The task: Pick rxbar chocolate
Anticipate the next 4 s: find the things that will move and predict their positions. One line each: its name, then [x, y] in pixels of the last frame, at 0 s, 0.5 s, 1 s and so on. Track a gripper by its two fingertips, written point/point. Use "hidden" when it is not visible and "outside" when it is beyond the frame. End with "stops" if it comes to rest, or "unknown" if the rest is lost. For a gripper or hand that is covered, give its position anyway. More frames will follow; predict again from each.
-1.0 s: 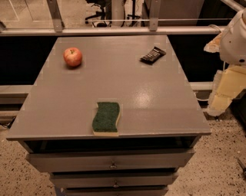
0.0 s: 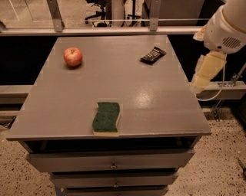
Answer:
black RXBAR chocolate bar: [153, 56] [153, 56] [153, 56] [153, 56] [153, 56] [152, 56] [152, 56] [151, 55] [148, 53]
robot gripper: [196, 91]/[193, 85] [177, 78]/[175, 71] [163, 69]/[163, 63] [155, 65]/[155, 59] [151, 64]/[151, 57] [149, 63]/[148, 57] [147, 62]/[145, 56] [145, 61]/[143, 55] [143, 59]/[140, 53]

